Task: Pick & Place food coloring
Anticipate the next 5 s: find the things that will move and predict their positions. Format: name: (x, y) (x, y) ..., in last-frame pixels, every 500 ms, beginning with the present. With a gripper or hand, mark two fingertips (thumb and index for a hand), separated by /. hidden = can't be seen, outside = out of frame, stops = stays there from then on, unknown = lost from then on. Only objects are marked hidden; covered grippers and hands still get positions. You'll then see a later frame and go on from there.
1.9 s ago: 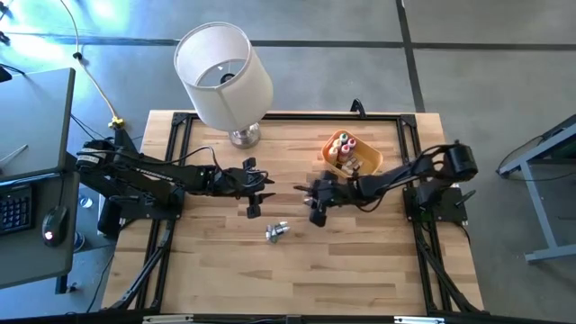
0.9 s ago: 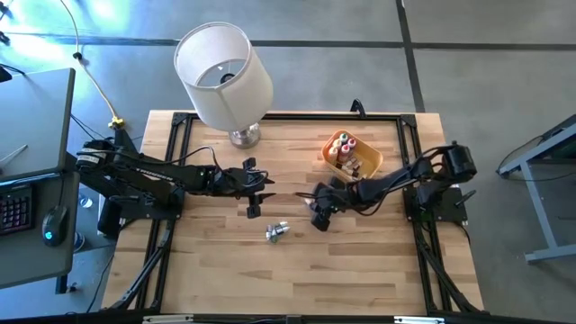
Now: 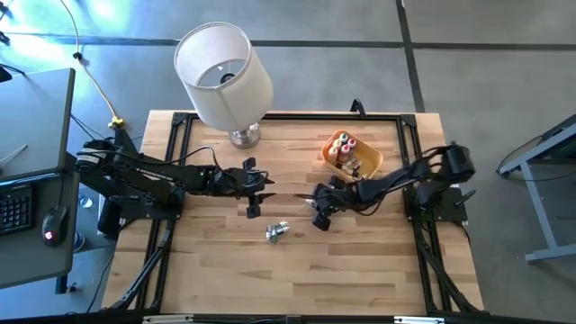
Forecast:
small dark food coloring bottle: (312, 203) hidden hidden hidden hidden hidden (367, 171) stops
robot's right gripper: (312, 206)/(313, 203) (352, 161)/(356, 158) (357, 164)/(360, 161) (350, 161)/(355, 156) (328, 173)/(332, 167) (323, 195)/(325, 188) (293, 230)/(292, 221) (281, 237)/(280, 229) (285, 235)/(284, 227) stops

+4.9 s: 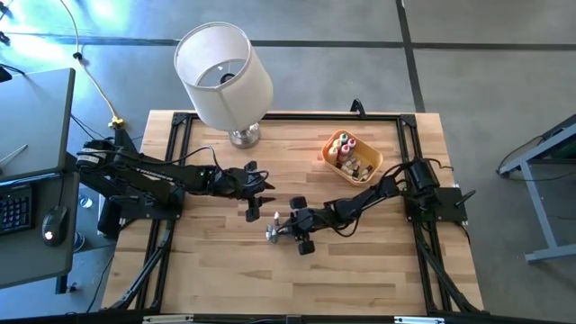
small dark food coloring bottle: (281, 230) (281, 229) hidden hidden hidden hidden hidden hidden hidden (355, 171) (355, 171)
robot's left gripper: (275, 188)/(276, 198) (275, 188)/(276, 198) (274, 188)/(275, 198) (274, 189)/(275, 198) (274, 189)/(275, 199) (274, 189)/(274, 199) (274, 189)/(275, 199) (274, 189)/(275, 199) (273, 192)/(273, 202) (268, 228)/(262, 236) (273, 229)/(266, 236)
robot's right gripper: (284, 234)/(283, 226) (284, 233)/(283, 229) (317, 197)/(318, 193) (357, 164)/(359, 161) (359, 167)/(362, 165) (353, 167)/(355, 165) (351, 170)/(356, 165) (342, 174)/(346, 168) (310, 196)/(312, 188) (311, 212)/(313, 204) (311, 212)/(313, 204)

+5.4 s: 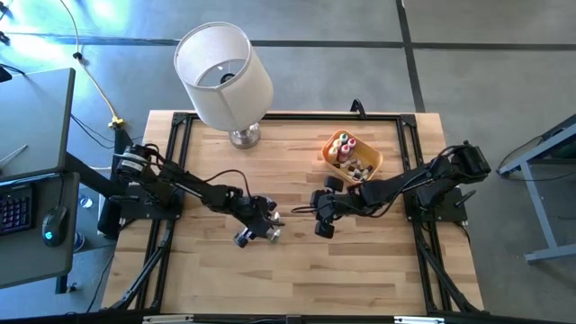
small dark food coloring bottle: (277, 219) hidden hidden hidden hidden (285, 199) stops
small blue food coloring bottle: (270, 233) hidden hidden hidden hidden (364, 167) stops
robot's left gripper: (273, 230)/(267, 238) (271, 229)/(266, 237) (268, 231)/(267, 234) (304, 206)/(303, 211) (353, 182)/(353, 186) (363, 163)/(364, 171) (335, 159)/(335, 169) (267, 145)/(271, 156) (238, 164)/(244, 174) (249, 189)/(254, 199) (254, 192)/(259, 202)
robot's right gripper: (311, 212)/(313, 204) (311, 212)/(313, 204) (311, 212)/(313, 204) (340, 214)/(342, 207) (368, 209)/(373, 202) (383, 212)/(386, 205) (375, 204)/(378, 197) (342, 196)/(345, 188) (304, 201)/(305, 193) (289, 202)/(290, 191) (284, 203)/(285, 192)

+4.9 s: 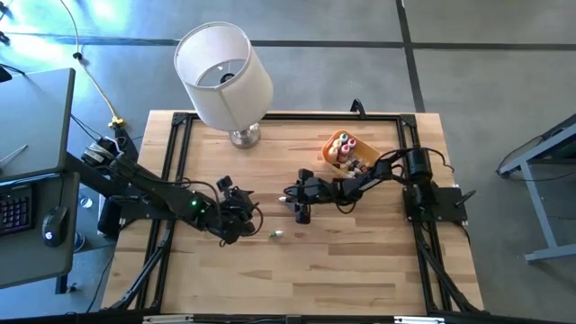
small dark food coloring bottle: (285, 199) (300, 184) (315, 170) hidden hidden (357, 164) (357, 164) (357, 164) hidden (357, 164) (357, 164)
small green food coloring bottle: (275, 234) (275, 234) (275, 234) (275, 234) (275, 234) (275, 234) (275, 234) (276, 234) (277, 233) (303, 208) (342, 177)
robot's left gripper: (254, 192)/(259, 201) (256, 194)/(261, 203) (256, 193)/(261, 203) (257, 195)/(261, 205) (257, 194)/(261, 204) (258, 204)/(262, 214) (273, 223)/(275, 233) (274, 229)/(277, 239) (274, 231)/(276, 239) (293, 214)/(294, 217) (341, 169)/(342, 172)
robot's right gripper: (284, 203)/(285, 192) (286, 202)/(287, 195) (292, 189)/(293, 184) (349, 159)/(353, 156) (339, 165)/(344, 160) (314, 193)/(315, 185) (314, 196)/(314, 188) (314, 196)/(315, 188) (314, 196)/(315, 188) (339, 194)/(339, 186) (368, 171)/(370, 164)

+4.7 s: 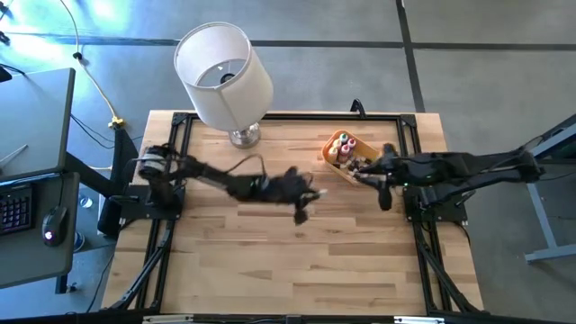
small green food coloring bottle: (320, 193) (357, 167) stops
robot's left gripper: (316, 193)/(317, 197) (351, 166)/(353, 170) (350, 164)/(353, 170) (333, 157)/(336, 165) (255, 159)/(258, 169) (228, 193)/(226, 203) (222, 187)/(221, 197) (228, 179)/(228, 188) stops
robot's right gripper: (354, 182)/(355, 174) (370, 170)/(372, 162) (369, 168)/(371, 161) (368, 178)/(369, 170) (376, 186)/(376, 177) (377, 201)/(374, 192) (369, 212)/(366, 204) (368, 213)/(365, 205) stops

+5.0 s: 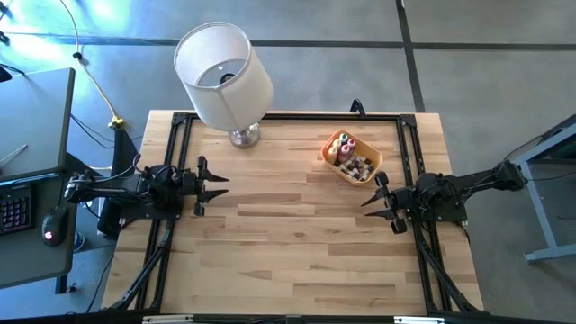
gloved human hand: outside outside outside outside outside outside outside outside (10, 257)/(24, 241) (23, 242)/(37, 227) (36, 226)/(50, 213)

